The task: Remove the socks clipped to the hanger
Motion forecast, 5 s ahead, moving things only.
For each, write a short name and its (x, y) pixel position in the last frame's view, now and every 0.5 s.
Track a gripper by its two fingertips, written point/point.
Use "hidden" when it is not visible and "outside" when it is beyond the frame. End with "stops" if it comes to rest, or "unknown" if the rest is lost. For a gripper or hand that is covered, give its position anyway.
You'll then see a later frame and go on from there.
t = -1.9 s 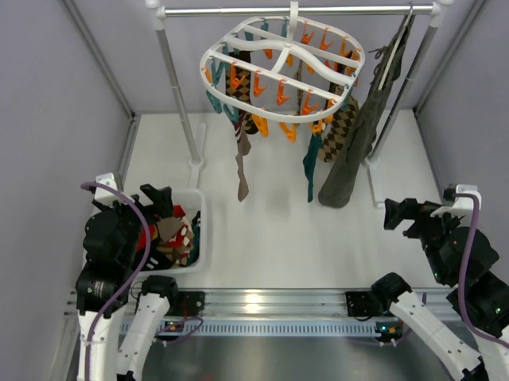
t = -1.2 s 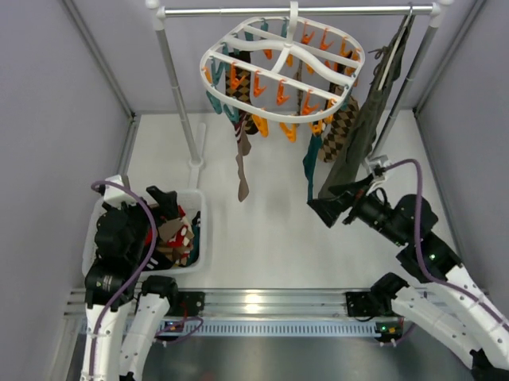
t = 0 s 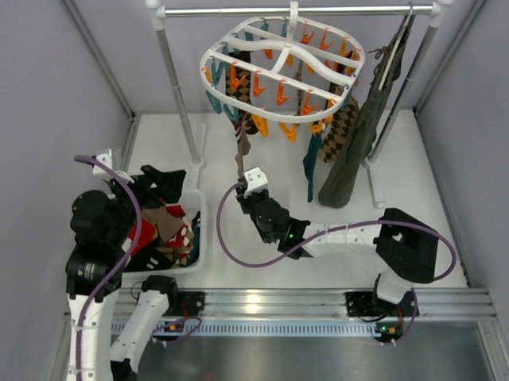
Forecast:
white oval clip hanger: (282, 69) (282, 69) (285, 69) (285, 69) (285, 69) (285, 68) (286, 69) (285, 70) (287, 70) (291, 70) (294, 71)
brown sock with striped cuff: (242, 157) (238, 157) (237, 157) (237, 157) (236, 157) (235, 160) (236, 196) (235, 221) (185, 229) (175, 234) (172, 237)
dark brown argyle sock: (241, 91) (241, 91) (241, 91) (241, 91) (241, 91) (243, 91) (245, 93) (239, 100) (235, 102) (231, 110) (231, 108)
tan argyle sock: (299, 87) (299, 87) (299, 87) (299, 87) (299, 87) (301, 87) (301, 88) (293, 90) (282, 90) (277, 94) (273, 94)
second dark argyle sock: (336, 91) (336, 91) (336, 91) (336, 91) (336, 91) (336, 91) (335, 93) (327, 96) (317, 97) (310, 97) (308, 95)
second tan argyle sock: (340, 127) (340, 127) (341, 127) (341, 125) (341, 125) (341, 125) (343, 125) (345, 124) (336, 115) stops
teal sock: (312, 164) (313, 163) (313, 164) (315, 163) (314, 163) (313, 163) (319, 161) (327, 160) (331, 156) (340, 153) (346, 151)
robot's left gripper: (156, 174)/(184, 170) (180, 129)/(203, 128) (219, 125)/(250, 131) (228, 115)/(252, 120) (227, 107)/(252, 114) (229, 106)/(253, 112) (236, 103)/(244, 105) (189, 125)/(225, 129) (131, 184)/(163, 178) (99, 197)/(128, 183) (140, 184)/(170, 179)
robot's right gripper: (239, 183)/(246, 180) (237, 186)/(238, 186) (235, 186)/(235, 186) (233, 187)/(234, 186) (231, 189)/(232, 188) (230, 191)/(231, 191) (232, 197)/(233, 196) (232, 210)/(233, 209) (179, 220)/(180, 218) (155, 253)/(163, 221) (208, 222)/(227, 192)

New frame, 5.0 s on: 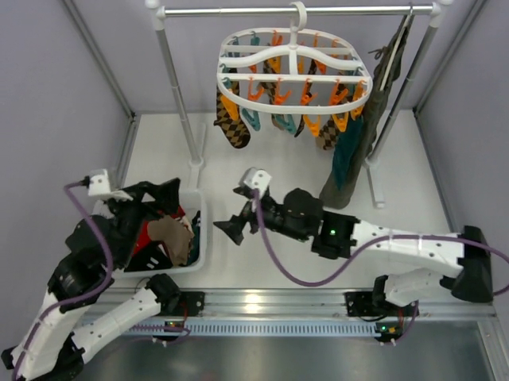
dark brown argyle sock: (231, 107) (236, 111) (232, 107) (234, 103) (240, 103) (239, 100) (217, 111) (193, 130) (219, 150) (249, 160) (255, 159)
tan argyle sock: (273, 94) (274, 90) (274, 91) (279, 91) (284, 91) (291, 89) (287, 95) (245, 104) (237, 97) (230, 110) (227, 111)
second dark argyle sock: (308, 95) (309, 91) (308, 97) (312, 97) (317, 99) (326, 94) (321, 101) (284, 97) (256, 89) (264, 98) (251, 93)
second tan argyle sock: (333, 113) (336, 107) (332, 116) (333, 114) (336, 115) (345, 117) (340, 119) (332, 103) (308, 88) (318, 87) (303, 83)
teal sock: (346, 151) (347, 148) (345, 151) (342, 152) (338, 155) (331, 159) (337, 154) (356, 144) (350, 121) (362, 96) (357, 89)
olive green garment: (367, 123) (367, 123) (367, 123) (366, 123) (366, 123) (365, 123) (366, 123) (373, 122) (377, 116) (375, 118) (371, 119)
robot's left gripper: (148, 182)/(178, 178) (219, 157)/(248, 165) (220, 121)/(245, 128) (219, 111)/(244, 118) (213, 100)/(239, 107) (231, 103)/(241, 106) (215, 119)/(215, 119) (183, 135)/(183, 135) (217, 157)/(217, 157) (257, 173)/(257, 173) (268, 171)/(268, 171)
robot's right gripper: (214, 221)/(233, 190) (280, 226)/(302, 201) (288, 237)/(307, 210) (283, 246)/(300, 216) (280, 250)/(295, 219) (278, 253)/(292, 222) (286, 250)/(301, 219) (293, 244)/(309, 215) (289, 215)/(313, 193) (268, 184)/(294, 169) (241, 140)/(266, 127)

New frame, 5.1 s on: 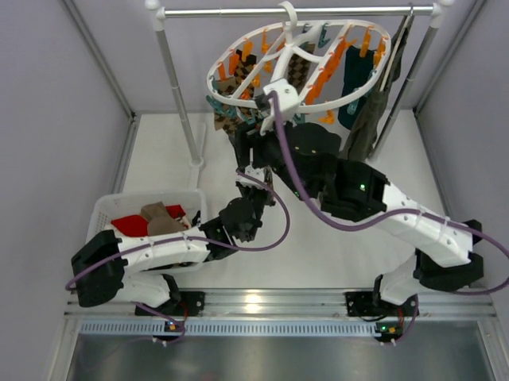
dark brown argyle sock: (256, 159) hidden hidden (264, 156) (264, 156) (265, 156) (265, 155) (264, 153) (260, 157) (247, 174) (203, 186)
tan argyle sock: (227, 111) (227, 121) (235, 111) (230, 120) (228, 121) (226, 122) (230, 116) (229, 117) (232, 111) (230, 114) (228, 119)
second dark argyle sock: (248, 91) (247, 94) (253, 94) (249, 100) (245, 101) (245, 100) (246, 99) (250, 98) (253, 95) (252, 96) (246, 102)
teal sock: (355, 88) (355, 86) (362, 78) (356, 79) (354, 79) (354, 80) (354, 81) (358, 79) (359, 83) (357, 81) (350, 81)
robot's left gripper: (268, 171)/(269, 172) (269, 170)/(270, 170) (270, 169)/(271, 169) (269, 168)/(269, 168) (268, 168)/(269, 168) (268, 168)/(269, 168) (269, 168)/(269, 168) (269, 167)/(269, 167) (266, 170)/(267, 170) (237, 185)/(237, 185) (198, 184)/(199, 184)
robot's right gripper: (231, 135)/(256, 122) (234, 118)/(257, 108) (242, 121)/(263, 111) (247, 120)/(270, 110) (247, 127)/(272, 115) (252, 126)/(278, 113) (245, 128)/(270, 115) (251, 114)/(271, 106) (253, 108)/(259, 106) (252, 113)/(261, 110) (245, 147)/(278, 130)

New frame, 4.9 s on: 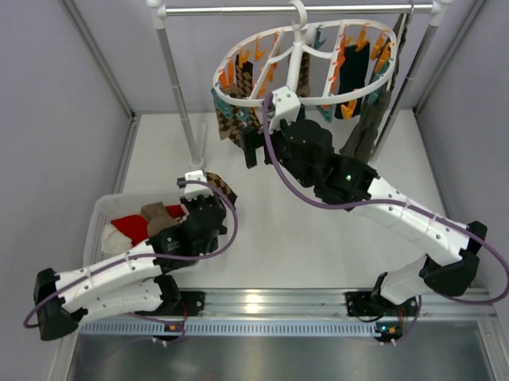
dark brown argyle sock: (216, 189) (162, 191) (149, 217) (147, 221) (146, 221) (146, 221) (146, 221) (146, 221) (146, 221) (146, 221) hidden
tan argyle sock: (230, 116) (225, 125) (228, 121) stops
second tan argyle sock: (302, 85) (292, 94) stops
teal sock: (352, 80) (349, 85) (353, 89) stops
robot's left gripper: (205, 186)/(206, 186) (140, 184)/(140, 183) (137, 237)/(137, 236) (128, 227)/(142, 201) (141, 204)/(161, 184) (165, 185)/(185, 176) (214, 194)/(235, 194) (222, 188)/(244, 190) (228, 180)/(250, 185) (226, 161)/(251, 166) (218, 145)/(243, 150)
robot's right gripper: (241, 141)/(275, 125) (277, 181)/(306, 163) (293, 205)/(318, 186) (305, 204)/(331, 186) (309, 207)/(334, 189) (305, 210)/(330, 191) (304, 208)/(331, 192) (311, 205)/(339, 191) stops

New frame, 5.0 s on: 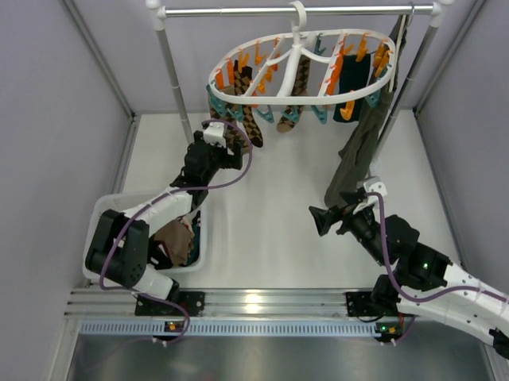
white oval clip hanger: (301, 67) (302, 67) (302, 67) (305, 69) (316, 69) (318, 69) (310, 68) (311, 69) (310, 69) (312, 69) (319, 63)
tan argyle sock: (227, 121) (230, 120) (235, 120) (241, 132) (266, 154) (270, 161) (235, 148) (222, 157) (247, 162) (270, 158) (291, 156)
second dark argyle sock: (247, 106) (247, 104) (247, 106) (242, 109) (238, 130) (242, 136) (233, 119) (225, 122) (228, 121) (228, 126) (242, 144)
second tan argyle sock: (295, 94) (295, 93) (294, 94) (289, 97) (287, 105) (281, 106) (274, 95) (263, 107) (271, 103) (269, 96) (271, 102)
teal sock: (352, 87) (352, 86) (352, 86) (349, 85) (339, 78) (329, 76) (329, 73) (319, 83) (321, 81) (323, 75) (312, 70)
olive green garment: (370, 119) (370, 119) (370, 119) (370, 119) (373, 118) (377, 116) (378, 114) (376, 116) (374, 117) (376, 117) (379, 115)
robot's left gripper: (218, 144)/(243, 149) (210, 133)/(234, 138) (234, 126)/(234, 126) (245, 146)/(245, 146) (278, 173)/(278, 173) (295, 178)/(295, 178) (242, 163)/(242, 163) (213, 171)/(213, 171) (253, 179)/(253, 179) (278, 171)/(278, 171) (305, 172)/(305, 172)
robot's right gripper: (310, 205)/(339, 192) (302, 210)/(330, 195) (301, 212)/(328, 196) (304, 213)/(330, 195) (309, 211)/(332, 193) (307, 194)/(329, 172) (299, 194)/(322, 173) (284, 194)/(307, 175) (268, 180)/(291, 166) (281, 168)/(308, 154) (285, 160)/(315, 145)

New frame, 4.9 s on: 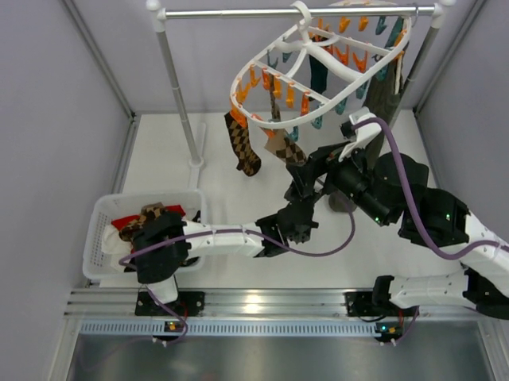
white oval clip hanger: (321, 64) (311, 62) (308, 62) (309, 60) (308, 59) (303, 60) (300, 59) (307, 58) stops
tan argyle sock: (291, 156) hidden (323, 156) (324, 156) (323, 155) (315, 158) hidden hidden hidden (340, 156) (344, 158)
second dark argyle sock: (242, 143) (241, 146) (247, 158) (246, 150) (246, 153) (240, 148) (240, 149) (251, 146) (250, 156) (258, 149) (259, 159)
second tan argyle sock: (275, 102) (251, 104) (245, 109) (245, 108) (245, 106) (240, 102) (237, 104) (247, 107) (246, 107) (247, 107) (245, 111)
teal sock: (318, 70) (283, 69) (273, 71) (274, 70) (273, 68) (269, 65) (265, 61) (275, 60) (270, 65) (267, 69) (260, 71)
robot's left gripper: (302, 171)/(302, 171) (318, 167)/(318, 167) (323, 165)/(323, 165) (324, 166)/(324, 166) (325, 166)/(325, 166) (314, 176)/(314, 176) (311, 179)/(311, 179) (313, 180)/(313, 180) (332, 178)/(332, 178) (343, 176)/(343, 176) (349, 176)/(349, 177)
robot's right gripper: (288, 163)/(317, 148) (270, 155)/(302, 139) (280, 143)/(311, 132) (287, 137)/(312, 130) (303, 127)/(311, 125) (296, 130)/(302, 128) (289, 133)/(295, 130) (281, 139)/(307, 129) (292, 140)/(318, 131) (304, 139)/(330, 131) (308, 138)/(331, 131)

